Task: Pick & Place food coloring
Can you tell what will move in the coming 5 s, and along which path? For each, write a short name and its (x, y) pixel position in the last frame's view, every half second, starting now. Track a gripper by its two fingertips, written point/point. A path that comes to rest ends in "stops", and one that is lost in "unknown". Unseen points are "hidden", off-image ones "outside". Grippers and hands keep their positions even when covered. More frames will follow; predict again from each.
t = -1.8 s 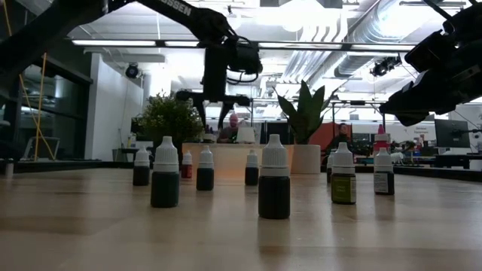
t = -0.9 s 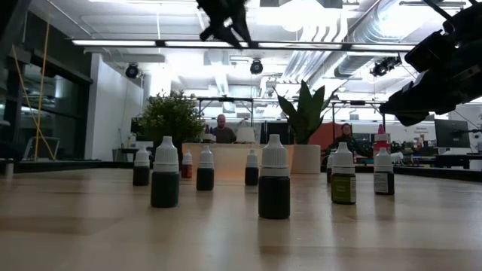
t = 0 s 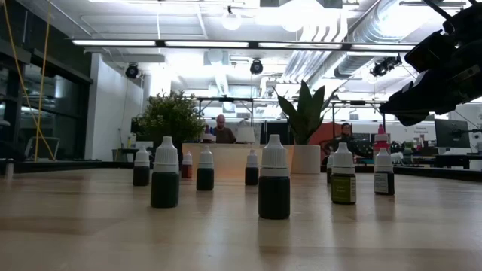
robot's left gripper: outside outside (142, 54)/(133, 41) (148, 109)/(143, 105) (153, 126)/(141, 114) (146, 143)/(130, 140) (152, 155)/(136, 153) (151, 160)/(135, 159) (154, 162)/(139, 162) (148, 163)/(140, 163) (147, 161)/(144, 161)

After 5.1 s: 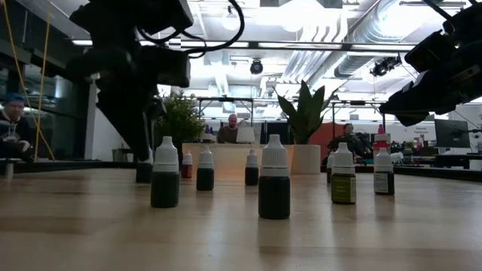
dark food coloring bottle with white cap: (145, 164) (176, 115) (208, 65) (243, 23) (229, 52) (214, 81) (219, 117) (207, 142) hidden hidden hidden
robot's left gripper: (149, 158)/(147, 158) (167, 122)/(163, 119) (202, 54)/(197, 51) (243, 15)/(240, 14) (253, 38)/(255, 35) (214, 76)/(217, 75) (218, 112)/(221, 111) (206, 133)/(209, 133) (203, 151)/(207, 151) (204, 158)/(208, 158) (202, 157)/(212, 158)

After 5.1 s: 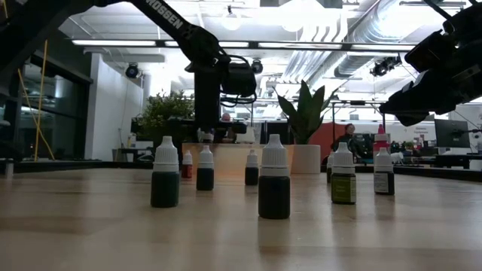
robot's left gripper: (202, 157)/(212, 158) (204, 151)/(213, 152) (220, 118)/(229, 119) (205, 78)/(213, 77) (174, 108)/(186, 99) (175, 132)/(193, 129) (180, 143)/(199, 144) (174, 159)/(195, 160) (176, 161)/(194, 162) (181, 162)/(191, 162) (183, 162)/(192, 162)

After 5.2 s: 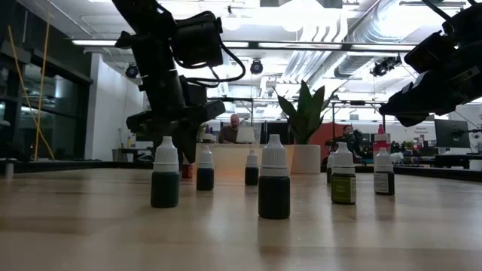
red food coloring bottle with white cap: (187, 165) (187, 165) (188, 165) (190, 165) (193, 149) (200, 114) (205, 78) (226, 79) (233, 87) (212, 112) (211, 126)
robot's left gripper: (183, 161)/(192, 162) (185, 161)/(194, 161) (186, 160)/(195, 161) (189, 160)/(192, 160) (194, 144)/(197, 144) (202, 106)/(202, 105) (207, 73)/(206, 69) (246, 48)/(246, 44) (226, 89)/(229, 87) (202, 105)/(205, 104) (206, 126)/(209, 126)

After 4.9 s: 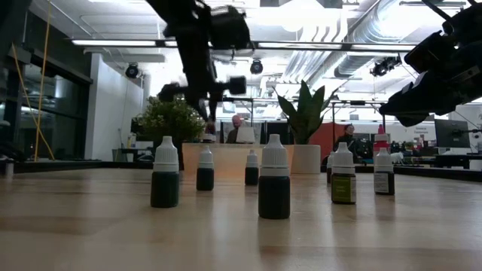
robot's left gripper: (210, 121)/(213, 121) (199, 136)/(202, 136) (201, 144)/(204, 144) (204, 153)/(208, 154) (201, 153)/(211, 154) (203, 134)/(213, 134) (213, 97)/(221, 97) (174, 95)/(175, 90) (159, 97)/(152, 92) (141, 119)/(134, 116) (151, 141)/(146, 141)

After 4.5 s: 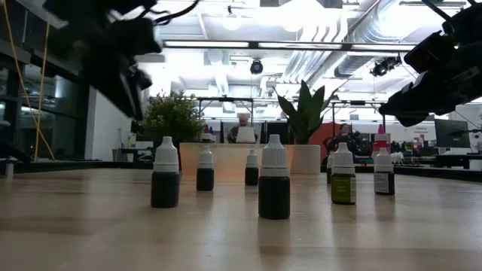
robot's left gripper: (141, 119)/(134, 116) (151, 141)/(146, 141) (148, 148)/(144, 149) (155, 144)/(143, 146) (172, 156)/(164, 162) (176, 161)/(170, 164) (175, 160)/(171, 163) (177, 158)/(173, 160) (181, 161)/(177, 162) (180, 164)/(177, 165) (185, 159)/(184, 159)

